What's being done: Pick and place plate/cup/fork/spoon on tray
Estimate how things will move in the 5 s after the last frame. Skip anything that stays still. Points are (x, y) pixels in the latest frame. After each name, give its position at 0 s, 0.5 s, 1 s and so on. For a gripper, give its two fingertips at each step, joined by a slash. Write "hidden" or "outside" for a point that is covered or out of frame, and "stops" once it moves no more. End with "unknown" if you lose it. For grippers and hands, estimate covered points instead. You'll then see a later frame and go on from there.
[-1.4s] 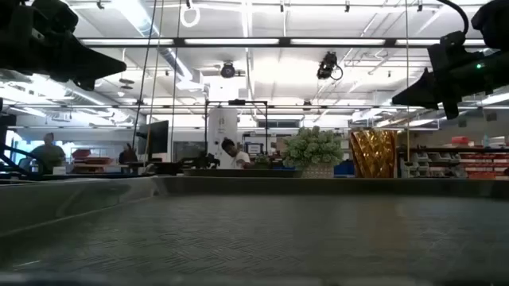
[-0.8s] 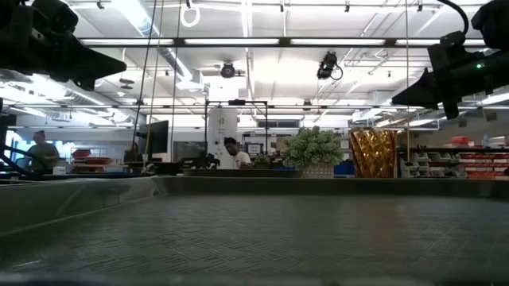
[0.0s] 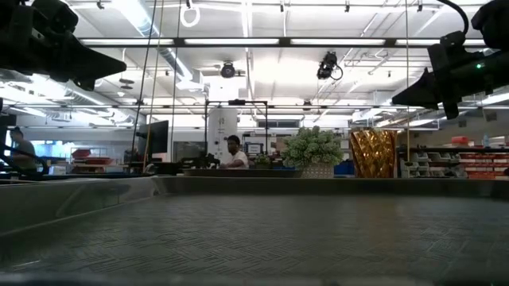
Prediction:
amber textured cup: (373, 156) (373, 156) (373, 156) (373, 156) (373, 156) (373, 156) (373, 156) (373, 156) (373, 156) (372, 156) (357, 155)
robot's left gripper: (125, 67)/(124, 66) (127, 34)/(126, 32) outside (138, 26)/(136, 19) (166, 52)/(166, 46) (207, 49)/(209, 45) (257, 65)/(259, 61) (300, 93)/(303, 89) (309, 90)/(313, 86) (310, 92)/(312, 90) (309, 95)/(311, 93)
robot's right gripper: (392, 101)/(393, 102) (392, 101)/(393, 102) (392, 101)/(393, 102) (389, 82)/(390, 83) (390, 47)/(390, 48) (373, 75)/(373, 75) (364, 80)/(364, 81) (367, 115)/(368, 115) (378, 149)/(378, 149) (381, 164)/(381, 164) (369, 162)/(369, 162)

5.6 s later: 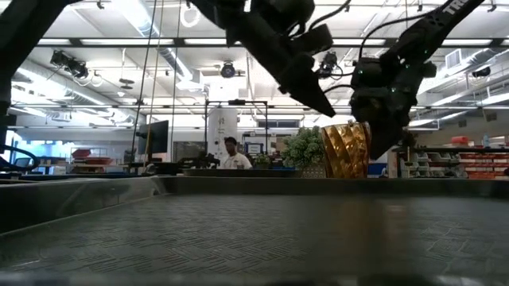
amber textured cup: (346, 153) (347, 153) (347, 153) (343, 153) (333, 144) (362, 112) (407, 113) (432, 117) (448, 133) (447, 139) (465, 144)
robot's left gripper: (333, 114)/(335, 114) (335, 112)/(337, 115) (336, 124)/(334, 129) (332, 127)/(330, 131) (325, 141)/(324, 143) (361, 96)/(361, 96) (405, 93)/(405, 93) (418, 88)/(417, 87) (421, 121)/(419, 122) (423, 121)/(420, 123) (450, 99)/(444, 106)
robot's right gripper: (371, 157)/(371, 157) (374, 138)/(374, 138) (378, 139)/(378, 139) (376, 143)/(376, 143) (375, 139)/(375, 139) (390, 132)/(391, 132) (392, 132)/(392, 132) (389, 131)/(389, 131) stops

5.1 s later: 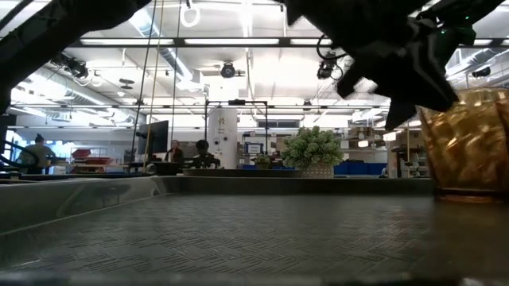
amber textured cup: (469, 145) (447, 146) (448, 147) (444, 147) (442, 147) (458, 146) (477, 146) (484, 147) stops
robot's left gripper: (458, 103)/(452, 111) (465, 125)/(460, 135) (481, 106)/(479, 120) (438, 79)/(435, 94) (387, 102)/(387, 111) (384, 128)/(391, 130) (417, 130)/(429, 133) (363, 119)/(366, 120) (274, 140)/(273, 142) (250, 115)/(250, 116) (239, 100)/(239, 99)
robot's right gripper: (386, 129)/(386, 129) (386, 128)/(386, 128) (386, 128)/(386, 128) (385, 128)/(386, 128) (383, 127)/(383, 127) (382, 127)/(382, 127) (382, 126)/(382, 126) (377, 124)/(377, 124) (369, 119)/(369, 119) (345, 95)/(346, 95) (323, 93)/(323, 93)

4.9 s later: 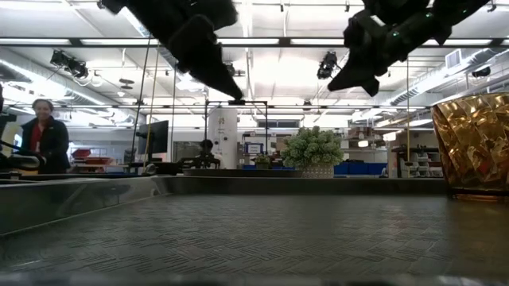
dark round plate: (243, 176) (243, 176) (243, 176) (243, 176) (243, 176) (242, 176) (240, 176) (237, 176) (237, 174) (241, 162) (250, 137)
robot's left gripper: (242, 98)/(242, 98) (228, 112)/(229, 111) (213, 118)/(214, 116) (202, 139)/(212, 132) (188, 169)/(199, 165) (186, 171)/(196, 169) (185, 180)/(195, 179) (188, 179)/(193, 179) (198, 176)/(199, 175) (210, 162)/(211, 161) (212, 145)/(212, 145)
robot's right gripper: (328, 89)/(328, 89) (309, 106)/(309, 107) (303, 119)/(304, 120) (305, 115)/(306, 115) (302, 110)/(302, 111) (299, 107)/(300, 108) (299, 105)/(299, 107) (299, 105)/(299, 107) (299, 105)/(299, 107) (314, 87)/(313, 89) (331, 58)/(330, 60)

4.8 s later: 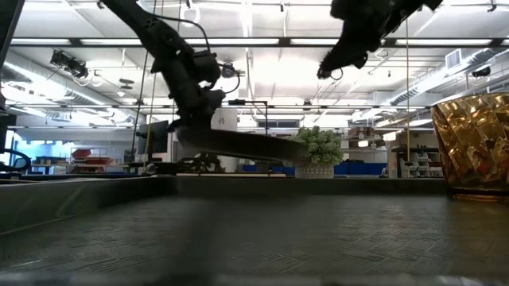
dark round plate: (243, 146) (260, 123) (304, 95) (358, 175) (394, 189) (402, 189) (411, 189) (418, 189) (421, 186) stops
robot's left gripper: (212, 147)/(212, 147) (233, 137)/(233, 136) (258, 120)/(258, 120) (279, 157)/(280, 156) (310, 167)/(311, 166) (316, 162)/(318, 161) (314, 163)/(316, 162) (307, 167)/(309, 167) (299, 164)/(310, 161) (278, 118)/(282, 116) (217, 153)/(209, 149)
robot's right gripper: (324, 68)/(323, 71) (336, 50)/(336, 53) (342, 55)/(342, 57) (345, 51)/(345, 53) (345, 46)/(344, 49) (345, 46)/(344, 49) (345, 44)/(344, 47) (347, 42)/(345, 45) stops

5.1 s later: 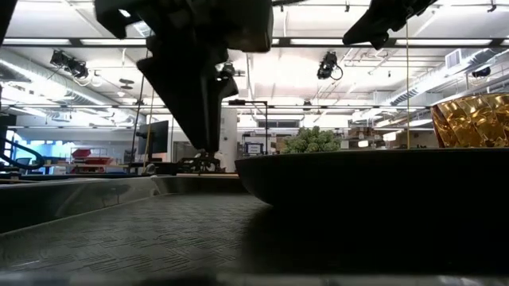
dark round plate: (422, 186) (422, 186) (430, 186) stops
robot's left gripper: (213, 151)/(202, 147) (218, 189)/(204, 186) (245, 187)/(233, 185) (240, 188)/(228, 187) (239, 188)/(227, 188) (209, 176)/(198, 179) (170, 135)/(167, 137) (126, 171)/(128, 172) (171, 157)/(177, 156) (168, 177)/(172, 175) (169, 179)/(171, 176)
robot's right gripper: (346, 39)/(344, 43) (343, 35)/(341, 38) (342, 36)/(341, 39) (342, 36)/(341, 40) (342, 36)/(341, 39) (342, 36)/(341, 39) (340, 33)/(339, 36) (337, 26)/(335, 30) (333, 21)/(332, 25) (320, 40)/(319, 42) (319, 38)/(317, 41)

